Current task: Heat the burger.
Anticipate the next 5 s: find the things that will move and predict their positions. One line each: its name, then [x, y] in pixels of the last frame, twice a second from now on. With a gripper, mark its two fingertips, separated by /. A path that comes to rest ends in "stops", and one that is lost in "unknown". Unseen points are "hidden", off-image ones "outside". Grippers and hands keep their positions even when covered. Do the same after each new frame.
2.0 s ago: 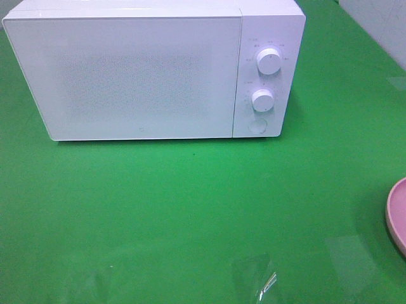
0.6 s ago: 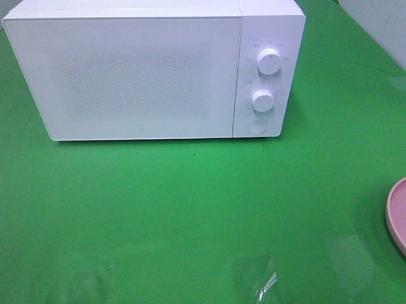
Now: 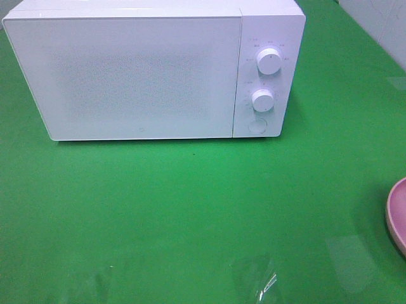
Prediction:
black robot gripper: outside [382, 62]/[387, 67] [347, 75]/[351, 79] [311, 87]/[315, 92] [281, 102]/[285, 105] [272, 123]/[276, 126] [266, 121]/[270, 124] [267, 121]/[271, 124] [276, 134]/[278, 139] [276, 148]/[278, 153] [272, 137]/[274, 141]

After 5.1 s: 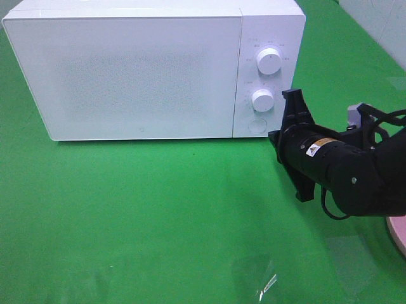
white microwave door: [129, 79] [129, 79] [129, 79] [129, 79] [129, 79] [121, 94] [95, 124] [72, 137] stops
black robot gripper: [271, 133]/[273, 137] [252, 134]/[254, 138] [258, 120]/[259, 124] [256, 124]/[258, 127] [255, 124]/[256, 127] [253, 123]/[254, 127] [253, 123]/[254, 127] [253, 123]/[255, 127] [251, 125]/[252, 128] [243, 129]/[245, 133] [256, 149]/[259, 153]

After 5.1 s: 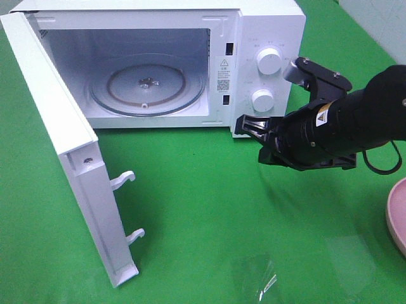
black robot gripper: [260, 153]/[263, 158] [276, 170]/[288, 172] [320, 183]/[336, 181] [384, 193]/[400, 187] [392, 198]/[405, 190] [387, 209]/[403, 203] [372, 232]/[400, 219] [372, 242]/[400, 227] [374, 244]/[400, 230] [382, 244]/[401, 233] [396, 244]/[403, 237]

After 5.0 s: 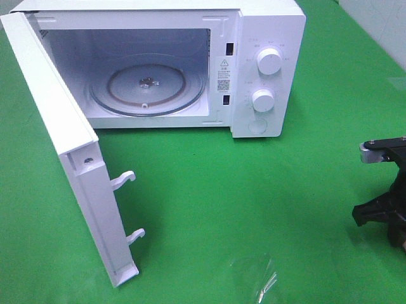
pink plate: [405, 223] hidden hidden hidden hidden hidden [403, 187] [400, 184] [399, 191] [394, 192] [381, 188]
burger: hidden hidden hidden hidden hidden hidden hidden [404, 146] [401, 155] [396, 155] [376, 151]
black robot gripper: [396, 244]/[403, 237] [398, 244]/[405, 237] [399, 235]/[405, 229] [401, 225]/[405, 220] [402, 227]/[405, 222] [403, 230]/[405, 224] [403, 224]/[405, 216] [401, 219]/[405, 211] [401, 227]/[405, 218] [400, 228]/[404, 219] [396, 222]/[399, 212]

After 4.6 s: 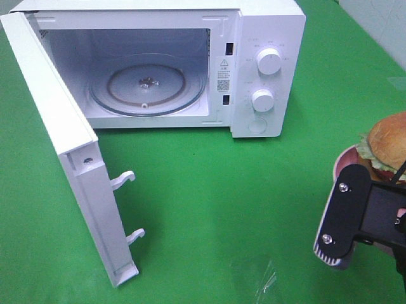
pink plate: [393, 192] [378, 187] [349, 174] [322, 175] [291, 175] [254, 170] [241, 152] [235, 162] [239, 157] [228, 157] [219, 151]
burger: [395, 154] [372, 151] [336, 137] [298, 141] [259, 145] [220, 142] [211, 126] [203, 137] [208, 133] [198, 132] [191, 127]
black robot gripper: [400, 228]/[403, 219] [395, 220]/[398, 210] [382, 203]/[386, 193] [358, 203]/[362, 193] [332, 204]/[335, 194] [301, 204]/[304, 194] [292, 186]/[294, 176] [288, 195]/[291, 184] [293, 186]/[297, 175] [286, 183]/[290, 173] [275, 175]/[279, 166]

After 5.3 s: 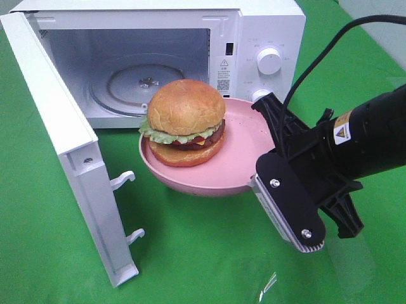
pink plate: [211, 146] [195, 131] [178, 120] [158, 120] [150, 107] [149, 100] [148, 92] [148, 86] [149, 85] [152, 84] [153, 82]
burger: [184, 123] [173, 108] [160, 97] [142, 98] [138, 84] [139, 76] [139, 68] [139, 62] stops
black robot gripper: [263, 170]/[267, 160] [241, 150]/[245, 140] [218, 134]/[221, 125] [193, 131]/[196, 122] [179, 117]/[182, 109] [174, 109]/[176, 101] [169, 101]/[171, 94] [164, 95]/[167, 88] [163, 93]/[165, 86] [164, 93]/[167, 83] [162, 95]/[169, 77]

